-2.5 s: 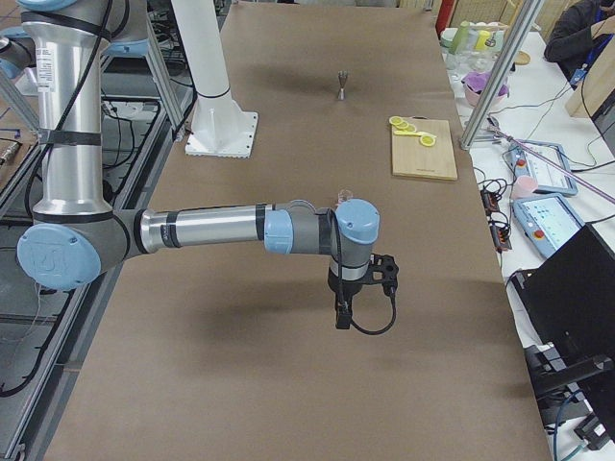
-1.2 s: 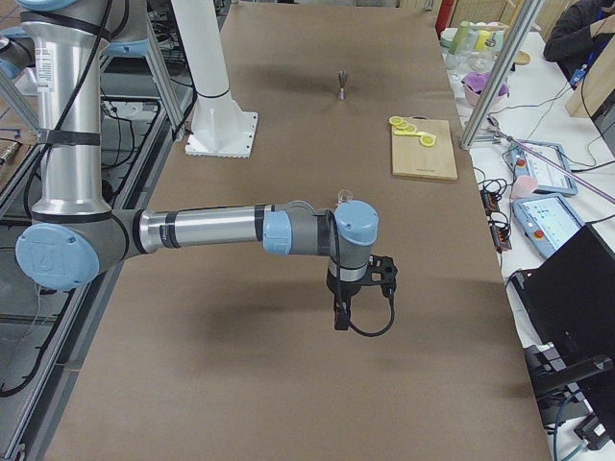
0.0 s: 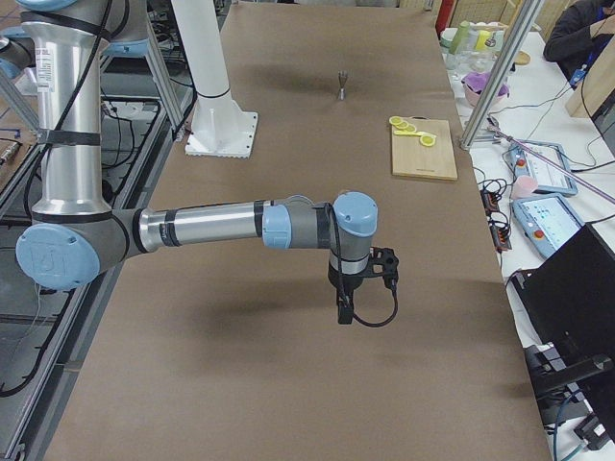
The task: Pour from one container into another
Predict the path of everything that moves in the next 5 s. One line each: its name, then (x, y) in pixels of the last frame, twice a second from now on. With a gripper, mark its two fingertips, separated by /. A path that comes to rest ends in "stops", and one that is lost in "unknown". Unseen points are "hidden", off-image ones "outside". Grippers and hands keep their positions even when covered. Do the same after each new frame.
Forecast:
robot's left gripper: outside/(324, 1) outside/(324, 1) outside/(324, 1) outside/(327, 1) outside (355, 2)/(348, 10) (363, 13)/(353, 20) (366, 15)/(355, 21) (367, 16)/(352, 22) (369, 32)/(352, 37) (363, 46)/(346, 49)
robot's right gripper: (341, 289)/(343, 321) (340, 289)/(342, 321) (340, 288)/(342, 320) (347, 266)/(352, 298) (351, 227)/(364, 253) (343, 216)/(360, 239) (345, 213)/(364, 233) (344, 213)/(363, 232) (349, 209)/(371, 226) (348, 217)/(375, 227) (349, 205)/(376, 213)

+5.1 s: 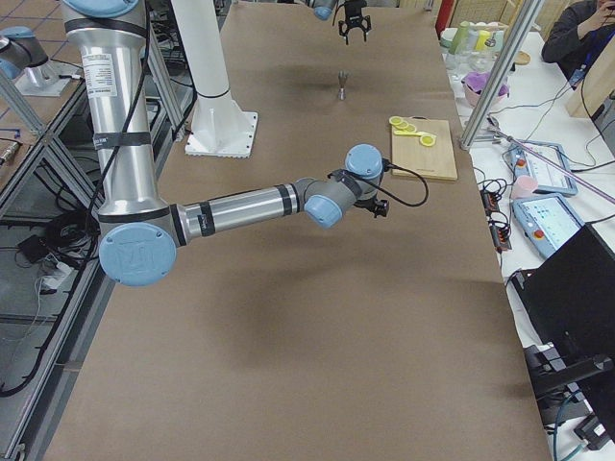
robot's left gripper: (363, 48)/(346, 51) (358, 70)/(341, 70) (352, 75)/(336, 75) (350, 76)/(334, 77) (354, 78)/(338, 80) (346, 84)/(330, 86) (346, 82)/(331, 84) (347, 84)/(332, 87) (347, 87)/(333, 89) stops
robot's right gripper: (350, 203)/(377, 212) (350, 202)/(376, 210) (342, 202)/(368, 209) (337, 205)/(363, 209) (333, 209)/(359, 209) (337, 204)/(362, 205) stops

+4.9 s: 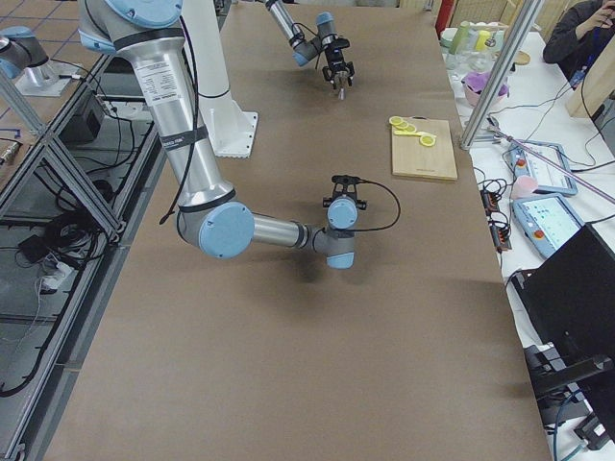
robot's left gripper: (349, 88)/(336, 91) (347, 89)/(333, 93) (345, 82)/(331, 87) (345, 82)/(331, 88) (340, 81)/(327, 87) (330, 69)/(316, 76) (334, 70)/(323, 80) (333, 77)/(323, 88) (330, 79)/(322, 90) (335, 77)/(330, 88) (339, 80)/(335, 91)
robot's right gripper: (334, 201)/(358, 203) (333, 202)/(356, 204) (333, 203)/(354, 205) (333, 203)/(354, 205) (333, 203)/(354, 205) (333, 203)/(352, 205) (336, 203)/(348, 204) (340, 201)/(353, 203) (348, 198)/(361, 200) (357, 193)/(370, 195) (364, 187)/(378, 191)

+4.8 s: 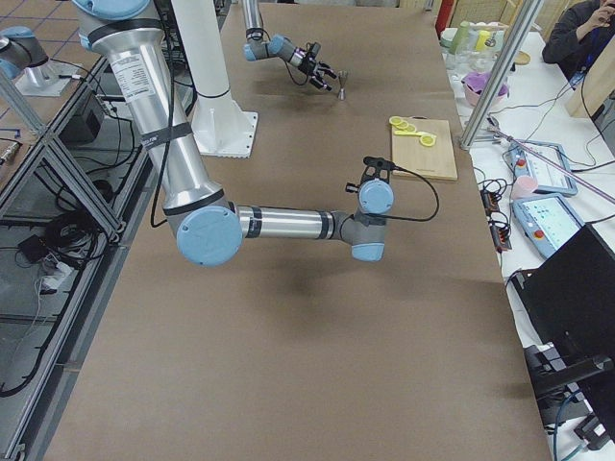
robot's left gripper: (336, 80)/(332, 91) (345, 79)/(342, 90) (350, 82)/(347, 93) (349, 83)/(347, 94) (347, 85)/(345, 94) (344, 86)/(342, 93) (344, 86)/(342, 90) (345, 84)/(343, 90) (345, 83)/(343, 90) (346, 84)/(344, 90) (350, 83)/(349, 86)
robot's right gripper: (361, 189)/(375, 193) (369, 186)/(383, 189) (371, 190)/(385, 194) (368, 193)/(382, 198) (375, 181)/(390, 185) (373, 150)/(388, 154) (354, 118)/(369, 122) (342, 113)/(357, 117) (343, 114)/(358, 118) (345, 107)/(359, 111) (336, 98)/(351, 103)

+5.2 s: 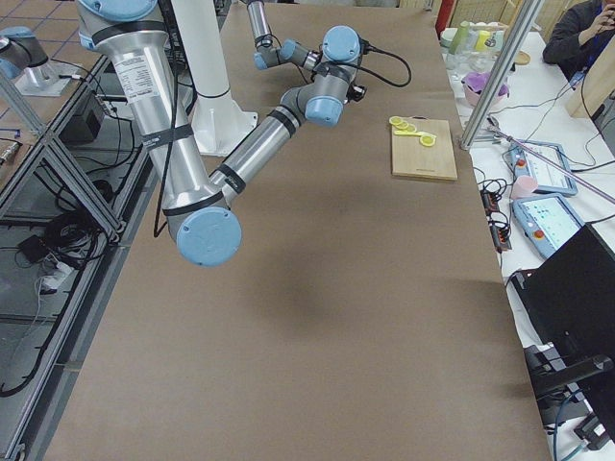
small clear glass cup: hidden hidden (353, 85) (356, 85) (359, 86) (358, 87) (356, 87) (354, 83) (354, 79) (355, 73) (355, 73)
robot's left gripper: (352, 84)/(351, 87) (358, 83)/(357, 86) (362, 82)/(361, 85) (363, 80)/(362, 83) (362, 81)/(360, 84) (358, 81)/(356, 84) (352, 83)/(351, 85) (350, 86)/(348, 89) (348, 90)/(347, 92) (349, 90)/(348, 93) (348, 95)/(347, 98)
robot's right gripper: (334, 96)/(349, 101) (331, 87)/(346, 91) (337, 90)/(352, 91) (348, 93)/(363, 93) (352, 93)/(367, 93) (351, 94)/(366, 94) (347, 98)/(361, 98) (347, 92)/(361, 92) (348, 80)/(362, 80) (350, 75)/(364, 75) (346, 83)/(360, 82)

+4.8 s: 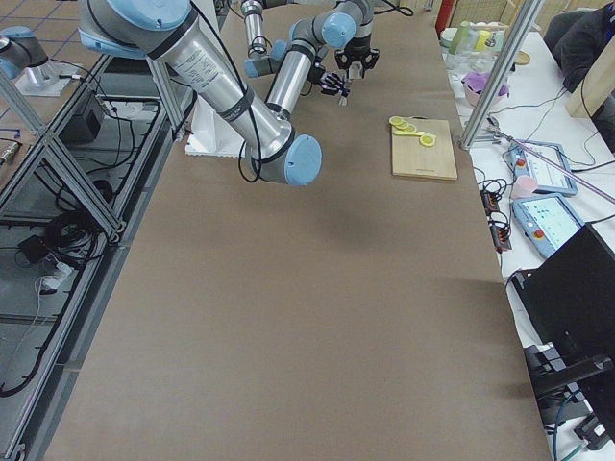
small clear glass cup: (356, 70) (353, 76) (350, 75) (347, 75) (344, 78) stops
robot's right gripper: (348, 78)/(362, 78) (348, 85)/(360, 85) (349, 85)/(362, 85) (341, 83)/(354, 83) (336, 88)/(348, 88) (334, 90)/(347, 90) (335, 90)/(348, 90) (338, 91)/(351, 91) (338, 93)/(351, 93) (334, 91)/(347, 91) (333, 93)/(345, 93)

